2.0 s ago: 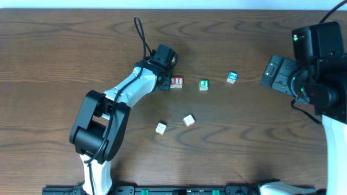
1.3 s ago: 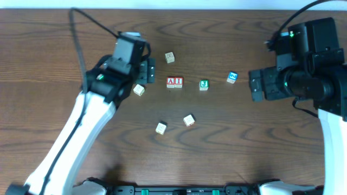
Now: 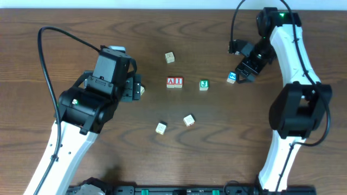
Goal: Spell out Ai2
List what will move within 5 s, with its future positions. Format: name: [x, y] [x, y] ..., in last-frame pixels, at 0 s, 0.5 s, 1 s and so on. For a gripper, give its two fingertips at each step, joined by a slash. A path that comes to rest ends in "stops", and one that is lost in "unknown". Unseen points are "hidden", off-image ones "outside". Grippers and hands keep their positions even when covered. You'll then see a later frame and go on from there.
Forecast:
blue number 2 block: [232, 77] [230, 78] [229, 79] [229, 79] [229, 78] [220, 75] [213, 67] [195, 72] [195, 73] [194, 75] [193, 77]
left gripper: [98, 87]/[137, 91] [99, 84]/[138, 88] [101, 82]/[140, 86] [102, 82]/[140, 86] [102, 82]/[140, 86] [99, 84]/[138, 88] [90, 89]/[131, 93] [83, 95]/[126, 100] [82, 96]/[125, 101] [80, 98]/[123, 102] [79, 99]/[123, 103]
right gripper: [237, 82]/[232, 74] [231, 85]/[227, 76] [232, 84]/[226, 76] [233, 82]/[226, 75] [233, 80]/[227, 74] [224, 76]/[217, 72] [217, 65]/[209, 67] [200, 70]/[191, 72] [199, 72]/[190, 73] [198, 74]/[190, 75] [198, 76]/[189, 76]

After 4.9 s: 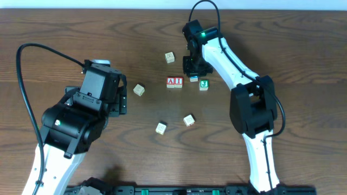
left gripper: [79, 99]/[123, 103] [79, 99]/[123, 103] [79, 99]/[123, 103] [79, 99]/[123, 103] [79, 99]/[123, 103] [79, 99]/[123, 103] [76, 103]/[122, 107] [66, 111]/[116, 113] [66, 111]/[116, 113] [68, 110]/[117, 112] [70, 108]/[119, 111]
right gripper: [198, 75]/[189, 76] [197, 78]/[188, 78] [193, 80]/[184, 80] [193, 80]/[184, 80] [195, 79]/[184, 79] [206, 68]/[190, 67] [234, 64]/[210, 62] [230, 89]/[209, 88] [212, 85]/[204, 85] [205, 82]/[201, 82] [200, 81]/[197, 80]

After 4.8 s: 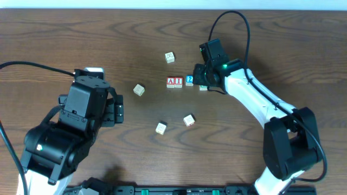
left gripper: [70, 108]/[119, 111] [70, 108]/[119, 111] [70, 108]/[119, 111] [70, 107]/[119, 110] [70, 107]/[119, 110] [70, 107]/[119, 110] [70, 107]/[119, 109] [70, 107]/[119, 109] [73, 103]/[120, 106] [69, 98]/[118, 102] [20, 119]/[95, 125]
right gripper: [201, 81]/[197, 80] [199, 81]/[196, 80] [197, 81]/[194, 80] [197, 81]/[194, 80] [196, 81]/[194, 80] [195, 81]/[193, 80] [195, 81]/[192, 80] [192, 81]/[189, 80] [215, 73]/[201, 71] [251, 67]/[220, 66] [310, 97]/[255, 107]

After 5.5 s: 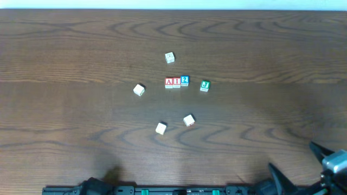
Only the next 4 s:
left gripper: outside outside [96, 111]/[129, 116] [104, 113]/[133, 113] [101, 113]/[130, 113] [88, 113]/[117, 109] [72, 114]/[100, 105] [63, 116]/[92, 105] [63, 116]/[92, 105]
right gripper: [311, 142]/[269, 164] [268, 119]/[234, 140] [237, 105]/[209, 124] [230, 111]/[204, 124] [239, 120]/[211, 128] [258, 115]/[230, 117] [280, 112]/[250, 107] [287, 113]/[257, 106] [287, 113]/[257, 106]

